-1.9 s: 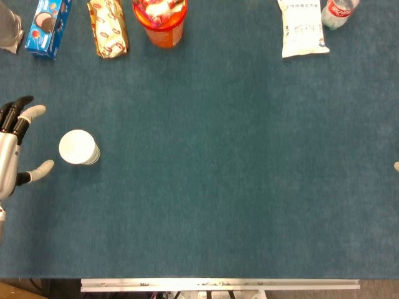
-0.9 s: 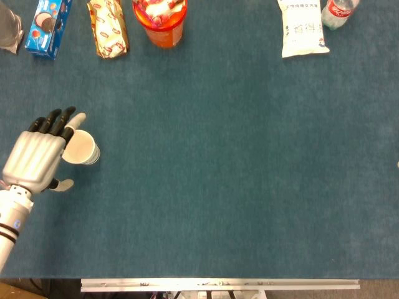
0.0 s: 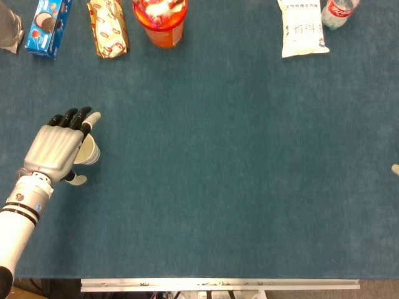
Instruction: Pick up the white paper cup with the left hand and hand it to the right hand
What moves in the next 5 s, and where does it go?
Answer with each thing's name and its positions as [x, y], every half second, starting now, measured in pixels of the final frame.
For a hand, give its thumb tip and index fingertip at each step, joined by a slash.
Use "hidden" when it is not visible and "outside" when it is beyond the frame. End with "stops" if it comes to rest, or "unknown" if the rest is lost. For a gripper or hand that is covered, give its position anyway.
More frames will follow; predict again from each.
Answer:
white paper cup: [79, 148] [79, 148] [79, 148] [79, 148] [80, 150] [81, 152] [81, 152] [80, 153] [81, 154] [89, 151] [109, 148]
left robot hand: [85, 178]/[99, 115] [94, 176]/[108, 113] [88, 177]/[102, 116] [88, 176]/[100, 125] [89, 175]/[99, 132] [91, 173]/[99, 135] [92, 172]/[98, 138] [92, 171]/[94, 142] [93, 170]/[94, 142] [99, 167]/[102, 140] [118, 164]/[122, 136]
right robot hand: [393, 168]/[398, 107] [391, 169]/[398, 108] [390, 171]/[398, 109] [389, 172]/[398, 109] [388, 173]/[398, 110] [388, 173]/[398, 111] [387, 173]/[396, 112] [386, 174]/[395, 114] [386, 174]/[394, 114] [382, 172]/[390, 112] [355, 167]/[362, 105]

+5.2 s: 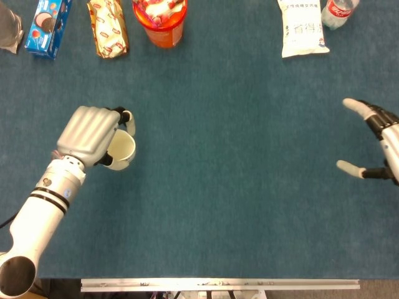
white paper cup: [118, 146] [144, 140] [161, 137] [183, 137] [202, 140] [214, 145] [220, 150] [226, 155] [232, 159] [235, 162] [237, 164]
left robot hand: [127, 163]/[132, 135] [153, 158]/[159, 128] [170, 154]/[176, 124] [190, 156]/[199, 125] [209, 160]/[219, 129] [220, 164]/[231, 134] [227, 169]/[238, 140] [232, 174]/[245, 145] [237, 180]/[251, 150] [239, 183]/[253, 154] [241, 186]/[256, 156]
right robot hand: [339, 164]/[345, 102] [300, 167]/[302, 106] [278, 168]/[286, 101] [261, 168]/[272, 100] [242, 169]/[256, 101] [227, 180]/[236, 109] [219, 185]/[226, 119] [214, 186]/[222, 128] [214, 187]/[223, 130] [214, 187]/[223, 131] [214, 189]/[224, 134]

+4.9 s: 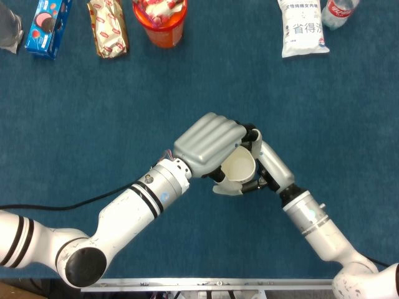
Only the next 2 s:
left robot hand: [241, 186]/[255, 156] [241, 186]/[259, 153] [236, 188]/[271, 130] [227, 181]/[263, 110] [202, 170]/[232, 98]

